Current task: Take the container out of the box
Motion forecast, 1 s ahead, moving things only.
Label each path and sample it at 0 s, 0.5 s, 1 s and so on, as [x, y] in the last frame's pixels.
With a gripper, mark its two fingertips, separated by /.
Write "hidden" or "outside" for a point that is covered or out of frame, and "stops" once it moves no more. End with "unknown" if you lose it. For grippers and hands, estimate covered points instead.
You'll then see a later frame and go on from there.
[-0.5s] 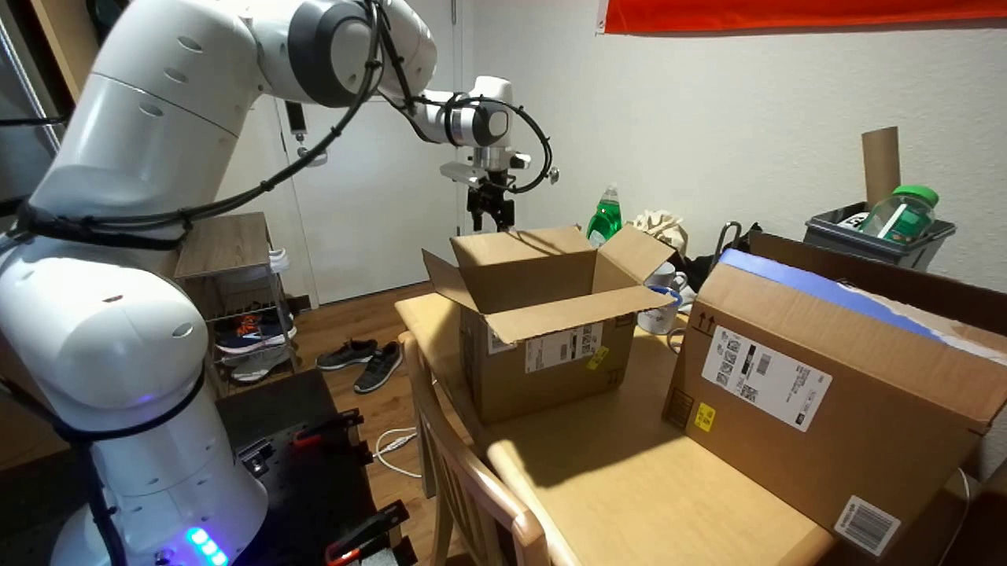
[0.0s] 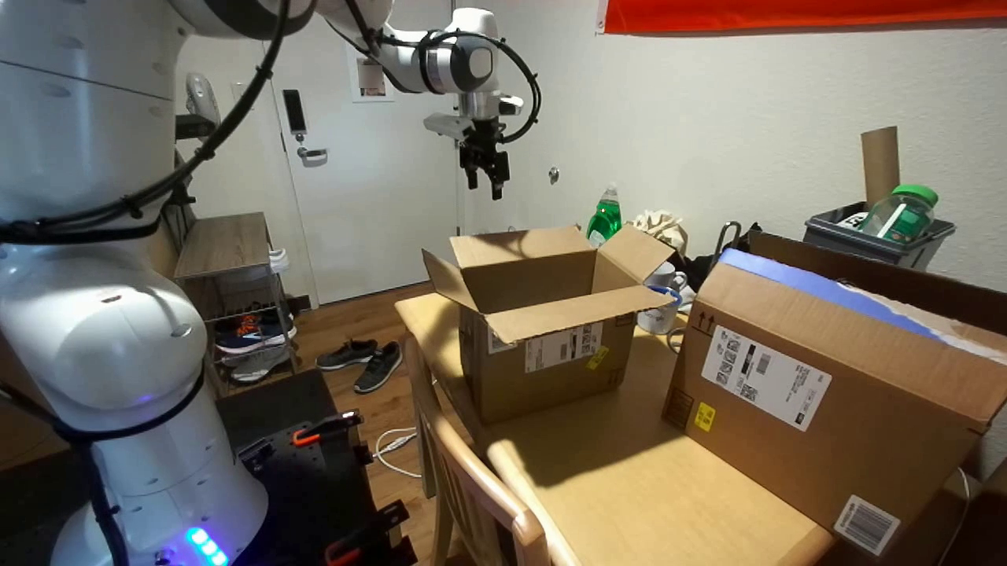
gripper: [497, 199]/[474, 189] [506, 201]/[484, 188] [510, 232]/[492, 214]

